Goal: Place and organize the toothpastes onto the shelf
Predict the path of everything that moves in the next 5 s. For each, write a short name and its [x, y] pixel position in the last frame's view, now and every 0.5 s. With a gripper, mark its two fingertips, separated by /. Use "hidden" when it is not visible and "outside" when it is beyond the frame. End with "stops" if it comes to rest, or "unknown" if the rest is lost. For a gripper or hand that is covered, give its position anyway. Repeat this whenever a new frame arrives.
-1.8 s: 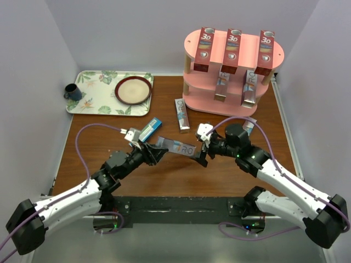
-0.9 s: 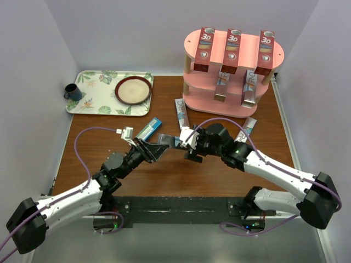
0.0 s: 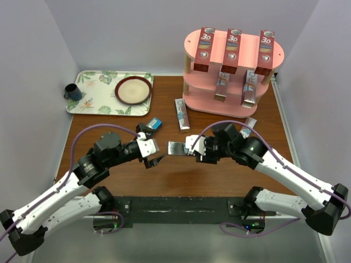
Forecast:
silver toothpaste box: [187, 149] [188, 150] [189, 151] [187, 146] [183, 137] [183, 113] [188, 92] [195, 81] [197, 78] stops
robot's left gripper: [159, 131]/[167, 153] [172, 136]/[171, 161] [175, 140]/[174, 161] [176, 144]/[176, 156] [166, 138]/[171, 149] [163, 119]/[172, 125] [180, 90]/[190, 95] [188, 87]/[198, 90] [190, 82]/[200, 84] stops
robot's right gripper: [201, 157]/[201, 146] [201, 158]/[202, 147] [201, 158]/[202, 147] [202, 158]/[202, 147] [206, 150]/[216, 129] [236, 132]/[261, 122] [248, 131]/[274, 127] [255, 132]/[282, 131] [254, 133]/[281, 132] stops

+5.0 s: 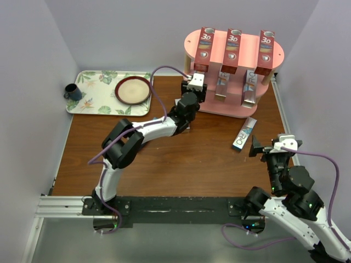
silver toothpaste box with blue end: [244, 134] [244, 134] [244, 134] [244, 134] [244, 134] [244, 134] [244, 134] [245, 133] [244, 133] [241, 132] [236, 130]
robot's left gripper: [191, 83]/[202, 85] [186, 85]/[204, 89] [166, 99]/[186, 103] [144, 115]/[164, 119] [136, 116]/[156, 122] [127, 117]/[148, 124] stops
robot's right gripper: [253, 134]/[279, 132] [252, 135]/[278, 132] [248, 135]/[273, 132] [234, 133]/[257, 131] [223, 147]/[243, 151] [236, 145]/[253, 155] [230, 142]/[247, 151] [230, 143]/[243, 150] [230, 142]/[243, 149] [230, 139]/[242, 146] [232, 140]/[240, 144]

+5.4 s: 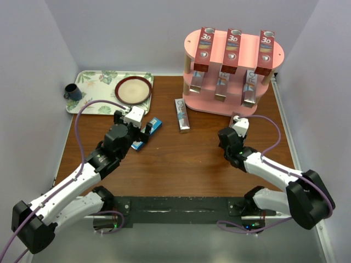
silver toothpaste box with blue end: [233, 128] [231, 126] [230, 119] [230, 114] [231, 111] [232, 106] [233, 103] stops
robot's right gripper: [226, 139]/[235, 141] [225, 138]/[234, 140] [225, 129]/[234, 130] [229, 122]/[239, 123] [227, 121]/[237, 121] [229, 117]/[238, 118] [229, 110]/[238, 110] [230, 111]/[239, 111] [230, 108]/[240, 109] [229, 106]/[242, 107] [229, 106]/[243, 106]

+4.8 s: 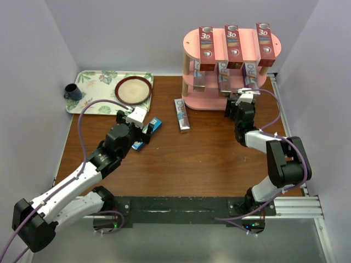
silver toothpaste box: [182, 115] [182, 115] [182, 115] [182, 115] [182, 115] [182, 115] [185, 119] [195, 120] [209, 114] [207, 107] [209, 103]
robot's right gripper: [229, 106]/[243, 107] [227, 110]/[243, 111] [217, 124]/[233, 123] [191, 142]/[208, 137] [178, 134]/[194, 130] [177, 129]/[190, 126] [184, 132]/[191, 130] [193, 135]/[201, 133] [208, 126]/[217, 125] [204, 117]/[212, 116] [205, 112]/[213, 111]

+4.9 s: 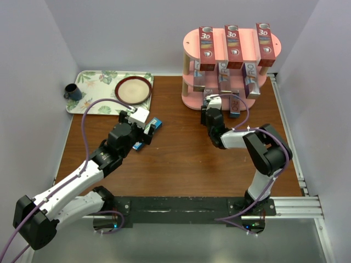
blue toothpaste box: [146, 134] [146, 134] [146, 134] [146, 134] [146, 134] [146, 134] [146, 134] [146, 132] [146, 132] [147, 132] [153, 133]
robot's left gripper: [133, 119]/[152, 127] [133, 119]/[152, 127] [133, 119]/[152, 127] [134, 119]/[152, 128] [134, 119]/[153, 128] [139, 128]/[155, 138] [145, 122]/[160, 132] [146, 125]/[159, 134] [144, 123]/[158, 132] [146, 127]/[155, 133] [154, 127]/[161, 131]
robot's right gripper: [205, 113]/[213, 113] [205, 110]/[213, 110] [205, 110]/[215, 109] [203, 108]/[218, 108] [200, 121]/[217, 120] [200, 133]/[216, 129] [201, 141]/[217, 136] [202, 142]/[218, 137] stops

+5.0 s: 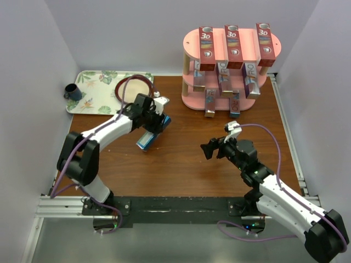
blue toothpaste box: [154, 133] [157, 135] [157, 135] [156, 132] [155, 129] [156, 129] [160, 129] [179, 123] [189, 120] [187, 108] [189, 104]
robot's left gripper: [155, 126]/[162, 130] [158, 126]/[162, 128] [158, 133]/[159, 130] [157, 127]/[158, 124] [156, 123]/[156, 121] [156, 123]/[157, 121] [156, 124]/[157, 122] [143, 110]/[152, 117] [119, 101]/[138, 106] [114, 107]/[135, 112] [112, 109]/[134, 114]
robot's right gripper: [201, 145]/[217, 139] [195, 147]/[208, 140] [186, 149]/[196, 141] [168, 144]/[174, 138] [161, 146]/[166, 142] [158, 146]/[159, 145] [163, 146]/[166, 144] [182, 141]/[190, 139] [189, 137]/[198, 135] [182, 123]/[191, 123] [184, 121]/[193, 121]

